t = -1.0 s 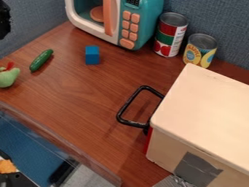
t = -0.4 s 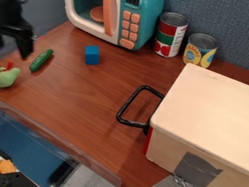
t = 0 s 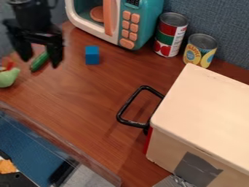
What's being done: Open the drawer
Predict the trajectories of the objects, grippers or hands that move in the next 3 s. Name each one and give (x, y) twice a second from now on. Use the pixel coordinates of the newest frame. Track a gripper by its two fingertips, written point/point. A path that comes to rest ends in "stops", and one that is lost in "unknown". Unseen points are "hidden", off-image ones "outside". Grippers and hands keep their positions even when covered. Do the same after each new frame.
wooden drawer with red front and black handle: (182, 123) (182, 123) (182, 123) (182, 123) (180, 122) (164, 112) (141, 100)
black robot gripper: (26, 62)/(55, 68) (55, 76)/(84, 84) (84, 91)/(113, 99) (108, 104)/(135, 112) (114, 113)/(129, 116) (105, 107)/(114, 110) (86, 95)/(93, 98)

